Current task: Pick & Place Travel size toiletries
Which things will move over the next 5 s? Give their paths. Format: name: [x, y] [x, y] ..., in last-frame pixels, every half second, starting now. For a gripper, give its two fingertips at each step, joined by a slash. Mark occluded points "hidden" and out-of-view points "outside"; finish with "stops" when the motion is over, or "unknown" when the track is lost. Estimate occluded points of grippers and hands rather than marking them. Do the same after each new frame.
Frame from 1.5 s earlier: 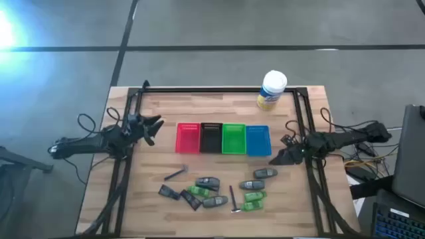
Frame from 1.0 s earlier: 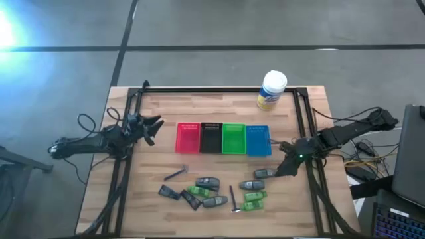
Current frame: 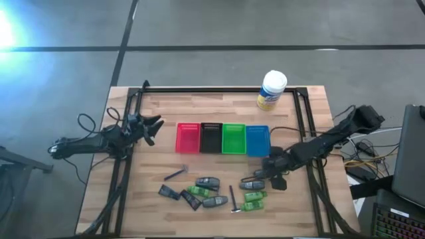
gray bottle: [265, 173] [268, 169] [271, 164] [274, 160] [266, 154] [257, 148] [251, 143] stops
robot's right gripper: [269, 180]/[268, 165] [264, 182]/[262, 167] [267, 179]/[267, 171] [266, 164]/[271, 160] [255, 139]/[262, 138] [248, 143]/[256, 144] [246, 142]/[258, 142] [257, 185]/[260, 172] [258, 190]/[258, 178] [251, 189]/[251, 178] [255, 183]/[260, 176]

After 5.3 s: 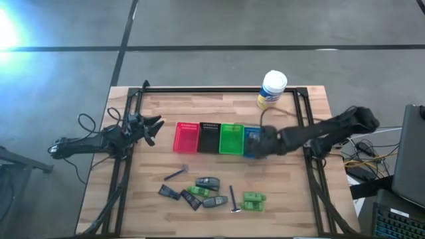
gray bottle: [215, 201] [215, 201] [215, 201] [215, 201] [215, 201] hidden hidden hidden [250, 159] [256, 149] [255, 143]
robot's right gripper: [252, 147]/[260, 148] [252, 142]/[262, 144] [242, 152]/[255, 149] [237, 196]/[238, 181] [223, 212]/[221, 195] [212, 215]/[210, 200] [215, 214]/[214, 201] [217, 201]/[220, 192] [246, 153]/[255, 150] [253, 142]/[262, 142] [249, 140]/[263, 140]

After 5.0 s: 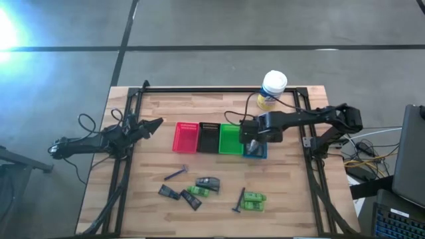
gray bottle: [208, 182] [208, 182] [208, 182] [208, 182] [208, 182] [208, 182] [208, 182] [209, 182] [212, 176] [216, 167] [223, 158]
blue razor: [209, 188] [209, 188] [209, 188] [209, 188] [209, 188] [209, 188] [209, 188] [207, 194] stops
robot's left gripper: [162, 119]/[163, 120] [162, 119]/[163, 120] [168, 132]/[168, 132] [179, 147]/[179, 153] [203, 166]/[203, 174] [209, 173]/[208, 182] [211, 173]/[207, 186] [212, 175]/[208, 187] [212, 176]/[209, 185] [221, 156]/[220, 167] [225, 149]/[226, 160]
robot's right gripper: [249, 140]/[263, 140] [233, 161]/[245, 150] [226, 177]/[236, 165] [243, 175]/[253, 164] [257, 169]/[264, 159] [265, 168]/[271, 159] [262, 170]/[270, 161] [260, 170]/[269, 160] [252, 178]/[259, 166] [240, 171]/[247, 165] [232, 160]/[242, 154]

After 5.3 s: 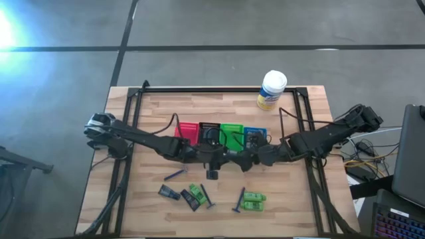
gray bottle: [226, 155] [230, 155] [232, 154] [239, 152] [249, 146] [252, 144] stops
robot's left gripper: [229, 148]/[230, 158] [234, 147]/[234, 157] [234, 146]/[234, 156] [232, 144]/[232, 158] [217, 147]/[217, 161] [208, 150]/[207, 162] [197, 153]/[196, 165] [185, 170]/[181, 183] [185, 187]/[182, 200] [188, 183]/[187, 197] [189, 178]/[188, 191]
robot's right gripper: [230, 158]/[239, 153] [231, 157]/[239, 153] [231, 155]/[238, 153] [235, 155]/[241, 152] [251, 143]/[258, 141] [248, 143]/[256, 140] [245, 144]/[257, 140] [243, 157]/[256, 148] [254, 194]/[260, 180] [257, 201]/[258, 186] [255, 199]/[256, 188]

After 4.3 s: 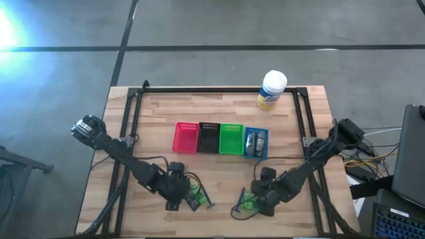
green bottle: [254, 197] [253, 194] [251, 191] [248, 187] [239, 176] [234, 173] [233, 173] [232, 173] [231, 172] [224, 163] [209, 144]
robot's left gripper: [188, 183]/[187, 197] [189, 179]/[188, 192] [188, 174]/[186, 187] [194, 165]/[194, 178] [220, 163]/[215, 175] [231, 163]/[225, 174] [234, 165]/[229, 174] [233, 168]/[230, 174] [232, 168]/[230, 173] [225, 157]/[223, 162] [202, 140]/[205, 144]
robot's right gripper: [257, 201]/[259, 185] [256, 200]/[257, 187] [254, 195]/[255, 188] [249, 185]/[251, 179] [238, 180]/[239, 175] [235, 179]/[236, 175] [234, 179]/[235, 175] [233, 178]/[234, 173] [232, 175]/[233, 170] [232, 172]/[234, 163] [247, 144]/[256, 134]

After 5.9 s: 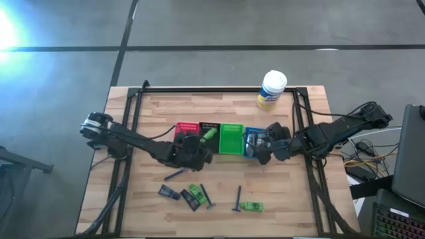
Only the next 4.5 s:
green bottle: [252, 206] [252, 206] [252, 206] [252, 206] [252, 206] [251, 206] [248, 201] [242, 189] [236, 177] [233, 175]
robot's left gripper: [205, 138]/[209, 141] [198, 133]/[202, 135] [203, 138]/[207, 142] [208, 140]/[212, 150] [209, 175]/[206, 186] [206, 180]/[203, 192] [205, 176]/[201, 188] [218, 166]/[213, 179] [228, 165]/[223, 177] [238, 165]/[232, 176]
robot's right gripper: [252, 147]/[262, 139] [255, 149]/[265, 142] [260, 164]/[268, 156] [264, 195]/[268, 180] [262, 215]/[262, 200] [258, 214]/[258, 199] [255, 208]/[255, 202] [240, 182]/[242, 177] stops

